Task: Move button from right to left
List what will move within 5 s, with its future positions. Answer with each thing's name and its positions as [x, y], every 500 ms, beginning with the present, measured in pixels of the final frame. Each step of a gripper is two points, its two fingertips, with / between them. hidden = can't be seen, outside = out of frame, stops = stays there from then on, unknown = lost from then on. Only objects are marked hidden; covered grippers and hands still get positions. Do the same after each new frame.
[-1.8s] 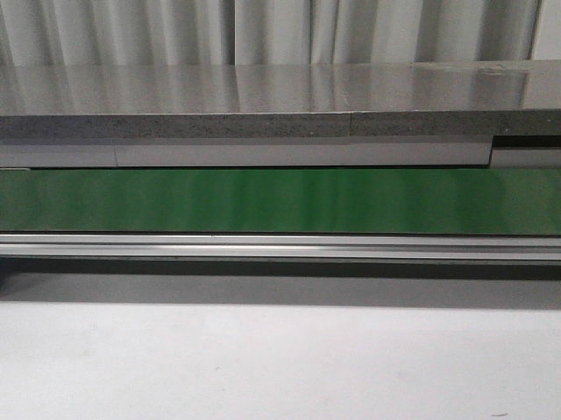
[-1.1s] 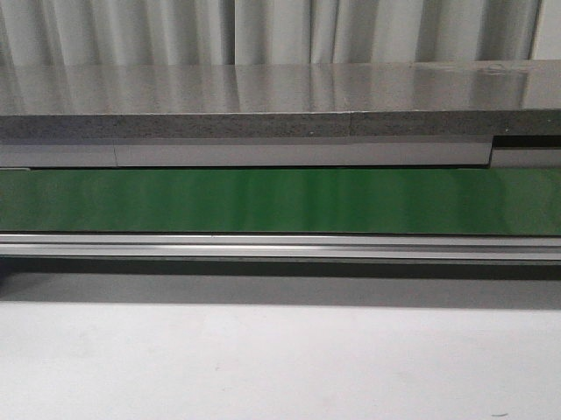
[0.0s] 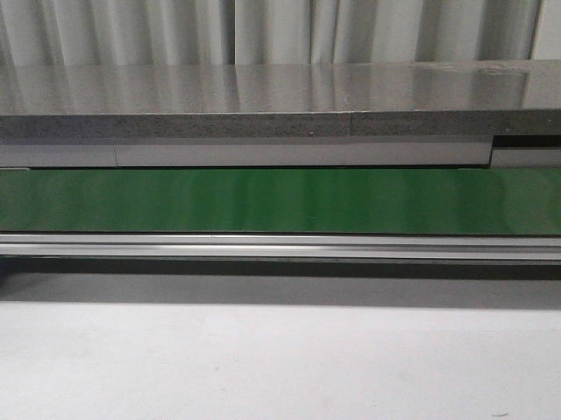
black push button with yellow cap: hidden hidden hidden hidden hidden hidden hidden hidden [558, 178] [540, 178] [505, 178]

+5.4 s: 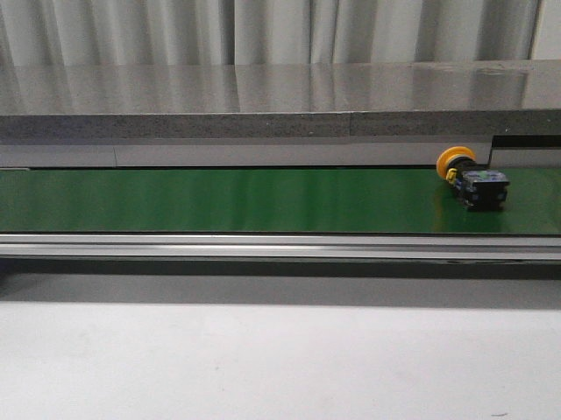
black push button with yellow cap: [474, 178] [435, 178] [395, 178] [355, 178] [315, 178] [277, 178] [241, 178] [206, 178] [172, 178] [133, 178] [119, 177]
left gripper: outside outside outside outside outside outside outside outside [17, 108]/[101, 90] [76, 162]/[162, 145] [95, 191]/[150, 180]

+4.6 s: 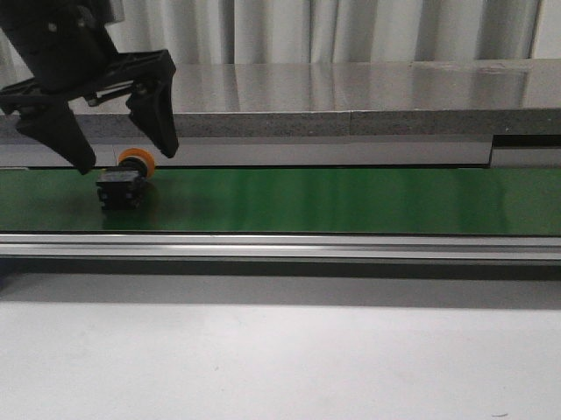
left gripper: [87, 172]/[172, 157] [96, 196]/[145, 186] outside outside outside outside outside outside outside outside outside

